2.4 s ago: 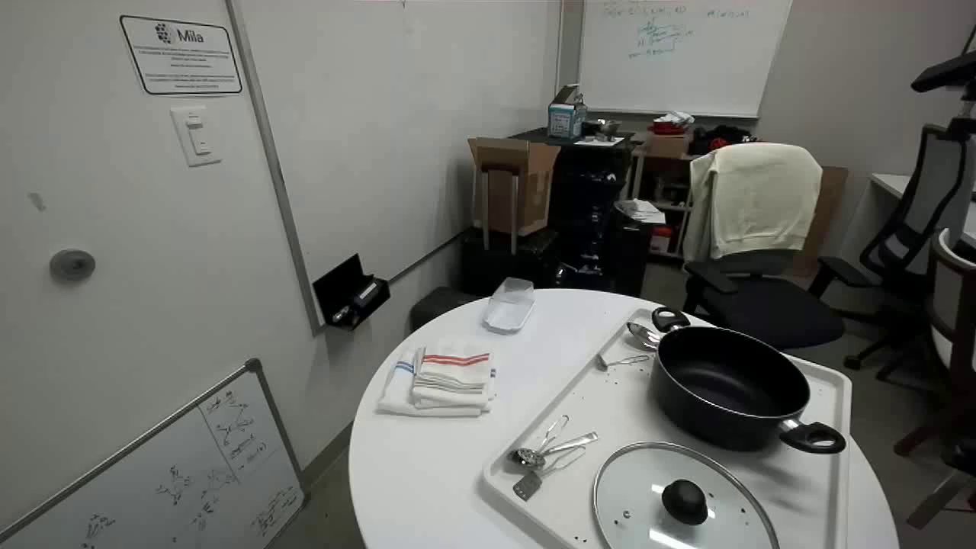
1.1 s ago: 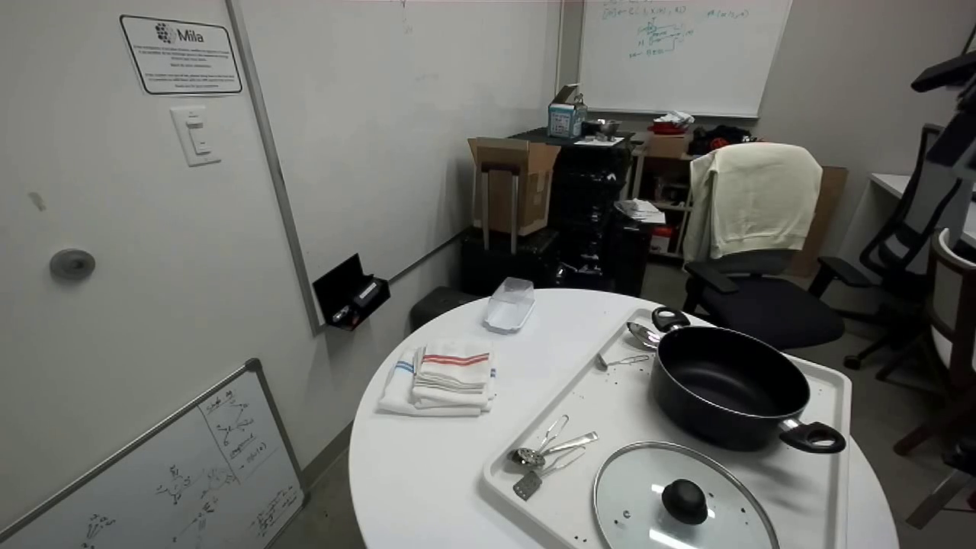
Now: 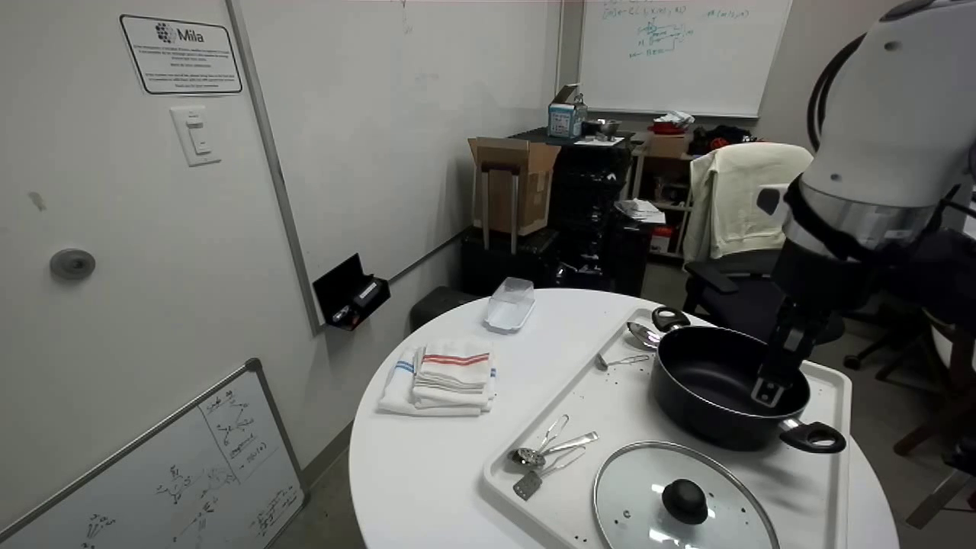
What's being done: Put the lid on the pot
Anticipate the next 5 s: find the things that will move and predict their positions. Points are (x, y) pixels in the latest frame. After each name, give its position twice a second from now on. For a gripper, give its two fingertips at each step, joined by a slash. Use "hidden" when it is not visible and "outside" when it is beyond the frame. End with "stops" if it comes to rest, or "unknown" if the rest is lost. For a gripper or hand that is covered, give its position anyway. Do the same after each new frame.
glass lid with black knob: (686, 517) (686, 517) (686, 517) (686, 517) (686, 517) (686, 517) (684, 517) (686, 512) (691, 505) (706, 482) (729, 464)
gripper: (778, 353)/(760, 396) (762, 403)/(740, 449) (751, 443)/(728, 492) (731, 461)/(703, 507) (704, 466)/(671, 508) (697, 472)/(664, 513) (692, 485)/(671, 511) (689, 485)/(671, 507) (694, 470)/(677, 493) (708, 444)/(691, 466) (729, 420)/(712, 440)

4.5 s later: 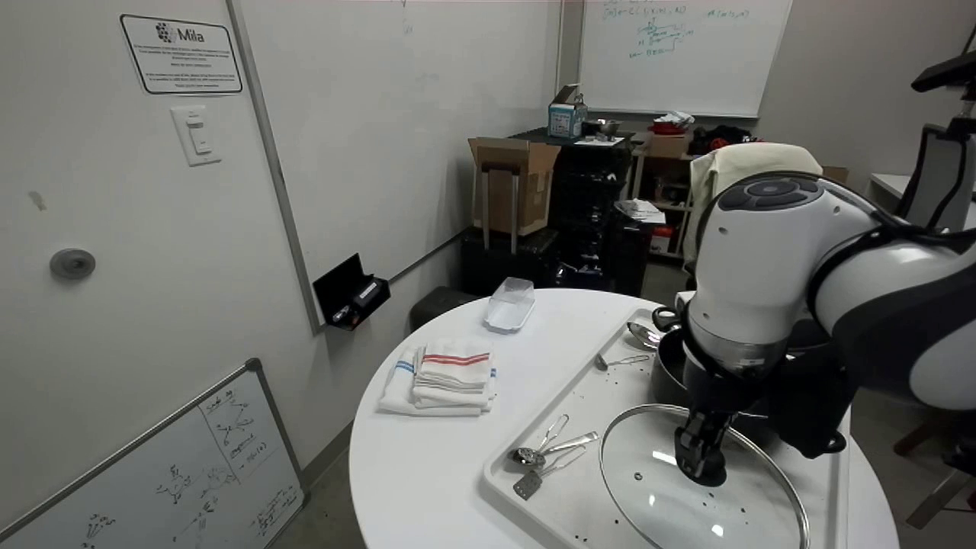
glass lid with black knob: (705, 483) (727, 465) (743, 433) (751, 390) (758, 366) (749, 362) (741, 358) (734, 356) (737, 360) stops
gripper: (707, 445)/(690, 467) (728, 422)/(711, 443) (744, 392)/(725, 409) (757, 359)/(735, 372) (768, 336)/(744, 345) (765, 322)/(740, 329) (750, 325)/(726, 332) (743, 332)/(719, 338) (748, 336)/(723, 342) stops

